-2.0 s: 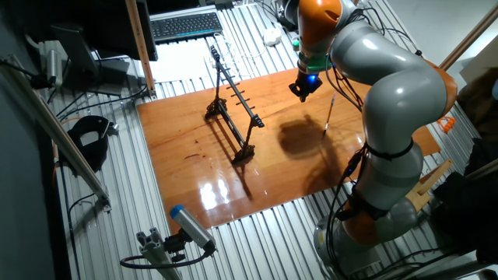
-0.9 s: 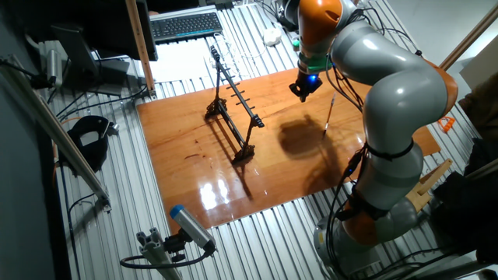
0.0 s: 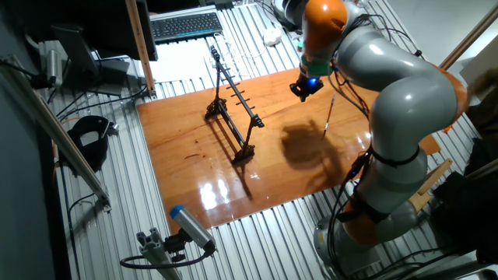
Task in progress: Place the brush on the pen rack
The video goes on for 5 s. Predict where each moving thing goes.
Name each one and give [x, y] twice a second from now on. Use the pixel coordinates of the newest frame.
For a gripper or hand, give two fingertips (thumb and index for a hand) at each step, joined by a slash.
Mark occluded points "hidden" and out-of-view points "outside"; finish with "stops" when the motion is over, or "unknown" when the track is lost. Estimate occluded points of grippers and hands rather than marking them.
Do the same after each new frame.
thin calligraphy brush: [329, 116] [329, 116] [329, 116] [329, 116] [329, 116] [324, 116] [328, 105] [331, 98] [331, 97] [329, 100] [327, 102]
gripper: [301, 99]/[301, 99] [300, 100]/[303, 99] [304, 104]/[315, 103] [315, 105]/[326, 104] [329, 108]/[340, 106] [334, 110]/[345, 109] [322, 104]/[333, 104] [316, 102]/[328, 103] stops

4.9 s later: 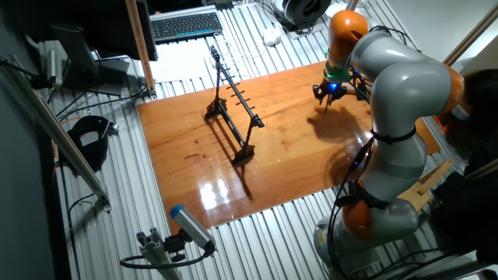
thin calligraphy brush: [328, 102] [326, 101] [325, 100] [319, 100] [310, 101] [303, 103] [298, 104] [298, 104] [298, 103] [294, 103] [285, 102]
human hand on the right: [334, 93]/[331, 89] [335, 93]/[332, 89] outside outside outside [456, 111]/[453, 118] [444, 117]/[440, 120] [443, 118]/[439, 121] [444, 119]/[440, 122] stops
gripper: [319, 103]/[327, 103] [322, 103]/[324, 103] [322, 103]/[324, 103] [317, 102]/[318, 103] [308, 103]/[309, 103] [297, 106]/[299, 107] [292, 107]/[294, 108] [293, 106]/[294, 107] [293, 106]/[295, 106] [292, 105]/[293, 106] [281, 103]/[282, 104]

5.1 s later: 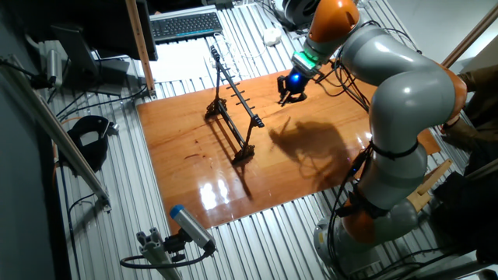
thin calligraphy brush: [283, 102] [275, 103] [276, 103] [276, 103] [274, 103] stops
gripper: [278, 104]/[279, 105] [274, 105]/[275, 106] [274, 105]/[275, 106] [274, 105]/[275, 106] [273, 105]/[275, 106] [268, 103]/[270, 105] stops

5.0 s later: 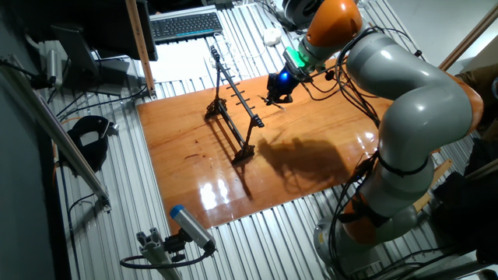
thin calligraphy brush: [271, 102] [274, 100] [274, 100] [272, 101] [270, 101] [266, 103] [263, 105] [262, 106] [261, 108] stops
gripper: [267, 102]/[268, 103] [269, 99]/[270, 101] [269, 99]/[270, 101] [269, 99]/[270, 101] [266, 99]/[267, 101] [261, 101]/[262, 102] [258, 103]/[259, 105] [256, 106]/[257, 108] [256, 106]/[257, 108] stops

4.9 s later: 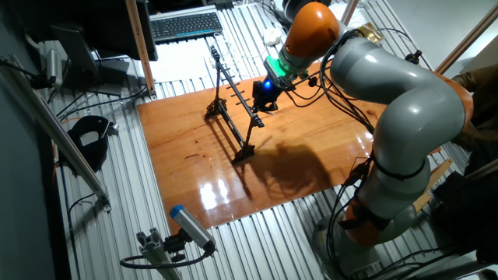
thin calligraphy brush: [258, 110] [257, 109] [244, 119] stops
gripper: [253, 109]/[254, 111] [253, 109]/[254, 111] [251, 106]/[256, 113] [256, 96]/[263, 104] [266, 100]/[268, 102] [276, 104]/[276, 104] [276, 104]/[276, 104] [276, 104]/[276, 104] [278, 102]/[278, 102] [287, 101]/[287, 101] [298, 104]/[298, 104]

